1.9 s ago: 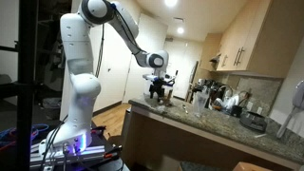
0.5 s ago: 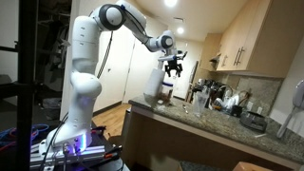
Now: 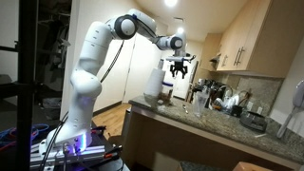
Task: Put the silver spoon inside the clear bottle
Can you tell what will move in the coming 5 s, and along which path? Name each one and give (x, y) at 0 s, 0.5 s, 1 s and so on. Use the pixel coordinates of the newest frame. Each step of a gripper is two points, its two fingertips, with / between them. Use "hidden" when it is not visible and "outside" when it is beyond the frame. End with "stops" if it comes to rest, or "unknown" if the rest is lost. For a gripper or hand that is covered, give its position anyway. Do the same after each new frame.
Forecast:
silver spoon: (185, 109) (185, 109) (185, 109) (185, 109) (185, 109) (185, 109) (185, 109) (185, 109) (185, 109) (184, 108) (184, 101)
gripper: (183, 78)/(174, 77) (184, 83)/(175, 82) (188, 91)/(179, 89) (189, 95)/(180, 93) (187, 103)/(179, 100) (186, 104)/(178, 101) (187, 106)/(179, 103) (189, 109)/(181, 106) (187, 108)/(181, 106) (183, 107)/(182, 107) (184, 106)/(184, 106)

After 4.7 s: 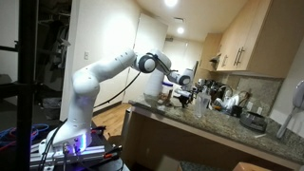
silver spoon: (184, 108) (184, 95) (184, 83) (188, 72) (200, 62) (206, 56) (207, 61) (208, 71) (209, 81) (207, 87) (205, 92)
gripper: (183, 107)/(183, 107) (185, 97)/(185, 97) (190, 70)/(190, 70) (190, 71)/(190, 71) (205, 54)/(205, 54) (210, 48)/(210, 48) (213, 48)/(213, 48) (225, 63)/(225, 63) (214, 75)/(214, 75) (211, 77)/(211, 77) (207, 81)/(207, 81)

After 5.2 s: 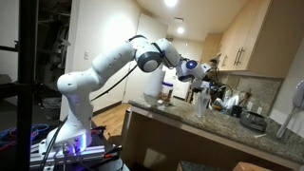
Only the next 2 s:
silver spoon: (204, 94) (204, 96) (204, 98) (202, 100) (201, 103)
gripper: (207, 82)/(207, 82) (210, 83)/(210, 83) (212, 87)/(212, 87) (209, 89)/(206, 89) (214, 84)/(205, 84)

